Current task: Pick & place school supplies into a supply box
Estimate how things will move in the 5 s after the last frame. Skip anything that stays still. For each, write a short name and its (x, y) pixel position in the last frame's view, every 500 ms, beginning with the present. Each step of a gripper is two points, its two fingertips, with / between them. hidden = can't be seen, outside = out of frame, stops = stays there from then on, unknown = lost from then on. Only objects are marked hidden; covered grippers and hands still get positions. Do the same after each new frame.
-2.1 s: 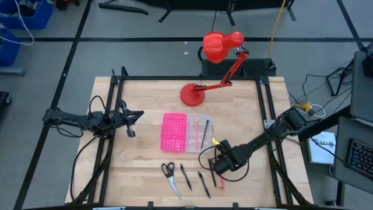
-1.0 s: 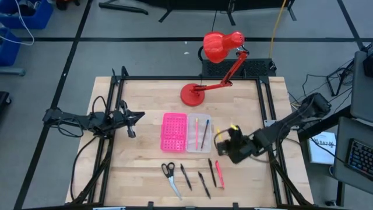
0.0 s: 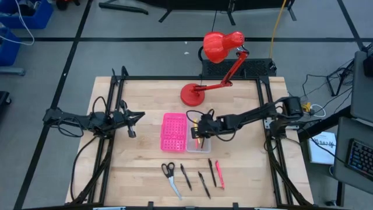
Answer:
yellow marker: (198, 131) (194, 131) (190, 132) stops
pink marker: (220, 174) (220, 174) (220, 174) (220, 174) (220, 174) hidden hidden hidden hidden (219, 143) (203, 128)
pink pencil: (196, 134) (199, 134) (204, 134) stops
robot's right gripper: (194, 134)/(195, 133) (194, 133)/(196, 132) (197, 132)/(199, 130) (201, 161)/(201, 161) (214, 179)/(214, 179) (221, 177)/(225, 175) (219, 178)/(224, 174) (227, 177)/(229, 174) (229, 168)/(230, 167) (215, 147)/(216, 147) (200, 133)/(200, 133)

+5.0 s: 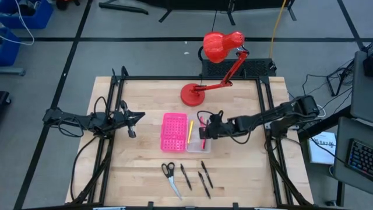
robot's left gripper: (145, 113)/(145, 114) (145, 112)/(145, 114) (145, 112)/(145, 113) (145, 113)/(145, 114) (144, 112)/(145, 113) (146, 118)/(146, 119) (150, 122)/(150, 123) (151, 122)/(151, 123) (150, 118)/(151, 119) (167, 144)/(167, 145) (181, 161)/(179, 163)
robot's right gripper: (200, 133)/(200, 133) (198, 132)/(198, 132) (197, 135)/(198, 135) (195, 134)/(199, 133) (211, 127)/(212, 123) (226, 124)/(226, 124) (230, 125)/(230, 125) (232, 126)/(232, 126) (233, 125)/(233, 125) stops

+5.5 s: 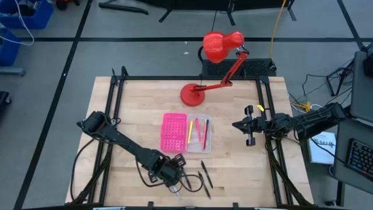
black-handled scissors: (171, 179) (171, 179) (171, 178) (173, 174) (180, 158) (186, 142) (197, 128) (197, 129) (196, 134) stops
robot's left gripper: (177, 168)/(171, 172) (171, 164)/(165, 168) (171, 166)/(165, 169) (168, 167)/(166, 168) (171, 165)/(169, 166) (189, 134)/(187, 135) (199, 119)/(197, 118) (196, 123)/(194, 122) (201, 122)/(195, 120) (202, 129)/(199, 132) (205, 165)/(205, 165)

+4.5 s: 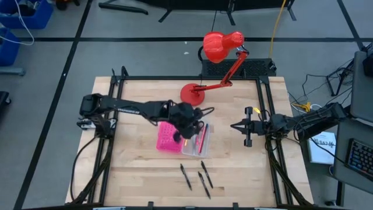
robot's left gripper: (202, 129)/(199, 132) (205, 165)/(205, 165) (202, 165)/(202, 165) (204, 155)/(204, 155) (203, 158)/(203, 158) (171, 129)/(171, 129) (154, 122)/(154, 122) (153, 115)/(153, 115) stops
robot's right gripper: (231, 125)/(231, 125) (233, 122)/(233, 122) (232, 124)/(232, 124) (231, 124)/(231, 124) (231, 124)/(231, 124) (231, 125)/(231, 125) (231, 124)/(231, 124) (233, 122)/(233, 122) (210, 129)/(210, 129) (199, 170)/(199, 170) (204, 181)/(208, 177)

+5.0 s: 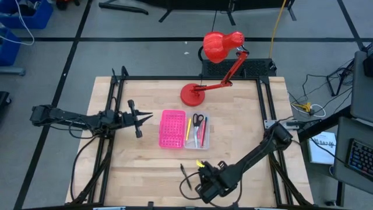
black pen: (207, 174) (207, 174) (207, 174) (208, 171) (211, 156) (194, 119) (193, 123) (192, 127) stops
robot's right gripper: (204, 181)/(208, 177) (206, 180)/(212, 174) (216, 178)/(221, 172) (221, 176)/(222, 175) (214, 161)/(214, 161) (194, 126)/(195, 126) (191, 132)/(192, 132) (190, 133)/(193, 133) (194, 129)/(196, 126) (212, 136)/(212, 136) (225, 127)/(225, 127)

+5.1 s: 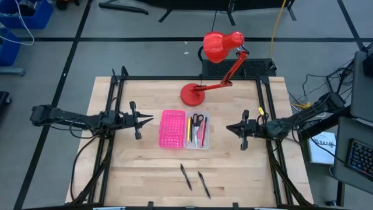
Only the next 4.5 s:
robot's left gripper: (153, 116)/(154, 118) (154, 117)/(154, 119) (153, 116)/(154, 118) (171, 143)/(171, 143) (188, 175)/(186, 179) (195, 180)/(189, 188) (193, 182)/(187, 190) (188, 179)/(185, 182) (183, 177)/(182, 178) (184, 163)/(183, 163)
robot's right gripper: (226, 126)/(226, 126) (229, 128)/(229, 128) (235, 127)/(235, 127) (236, 126)/(236, 126) (235, 127)/(235, 127) (236, 130)/(236, 130) stops

